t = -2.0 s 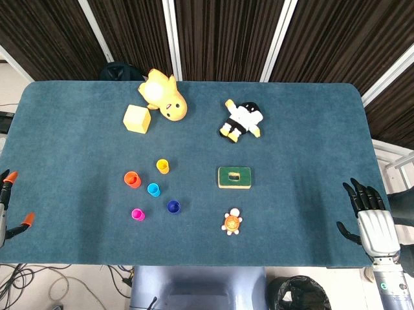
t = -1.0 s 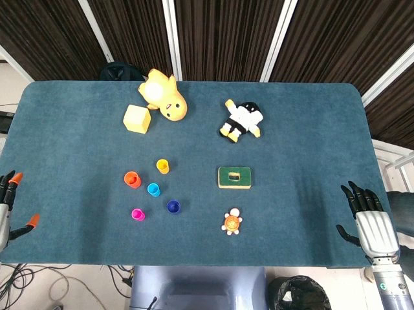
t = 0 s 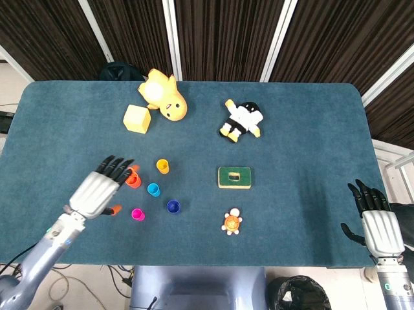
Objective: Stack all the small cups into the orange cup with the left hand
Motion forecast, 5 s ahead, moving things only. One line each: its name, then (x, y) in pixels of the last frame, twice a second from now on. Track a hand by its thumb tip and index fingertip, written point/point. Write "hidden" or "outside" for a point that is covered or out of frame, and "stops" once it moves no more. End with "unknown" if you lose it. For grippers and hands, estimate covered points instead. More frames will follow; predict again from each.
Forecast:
dark blue cup: (173, 207) (173, 207) (173, 207) (173, 207) (172, 209) (165, 198) (135, 172) (121, 175) (129, 176) (131, 178) (132, 180)
left robot hand: (120, 207)/(137, 167) (146, 214)/(167, 182) (158, 215)/(179, 189) (163, 215)/(182, 194) (165, 216)/(181, 199) (158, 204)/(173, 187) (128, 181)/(141, 160) (116, 183)/(126, 162) (123, 184)/(134, 165) (124, 187)/(136, 164) (119, 191)/(135, 159)

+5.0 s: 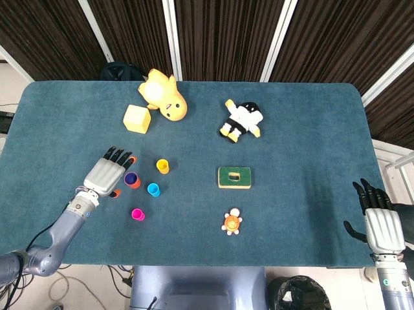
yellow cup: (163, 166) (163, 166) (163, 166) (163, 166) (163, 166) (161, 164) (146, 164) (124, 173) (125, 178) (132, 178) (131, 180)
left robot hand: (119, 191)/(135, 159) (131, 177)/(145, 142) (153, 179)/(165, 148) (158, 175)/(169, 154) (160, 173)/(170, 156) (159, 170)/(168, 154) (141, 171)/(152, 152) (120, 181)/(130, 162) (121, 185)/(131, 167) (128, 185)/(139, 167) (129, 189)/(146, 160)

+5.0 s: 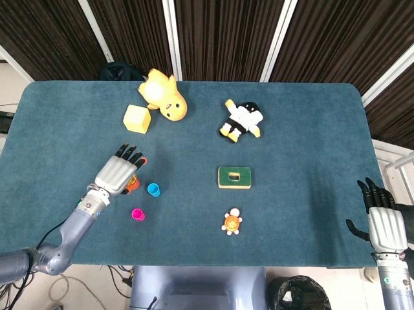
light blue cup: (154, 190) (154, 190) (154, 190) (153, 188) (145, 176) (128, 174) (125, 178) (131, 180) hidden (131, 180) (130, 179)
left robot hand: (129, 189)/(146, 160) (146, 193)/(160, 172) (149, 195)/(162, 178) (149, 194)/(161, 178) (140, 182)/(151, 166) (123, 181)/(134, 163) (120, 184)/(131, 167) (125, 187)/(138, 165) (131, 195)/(146, 170) (126, 212)/(141, 190) (129, 220)/(142, 201)

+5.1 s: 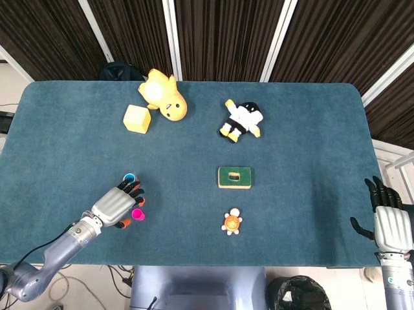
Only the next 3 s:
pink cup: (138, 214) (139, 213) (140, 200) (126, 176) (122, 173) (128, 177) (130, 179)
left robot hand: (129, 221)/(143, 203) (134, 218)/(146, 204) (135, 205)/(146, 191) (123, 183)/(131, 167) (119, 179)/(127, 163) (122, 184)/(132, 163) (122, 188)/(135, 160)

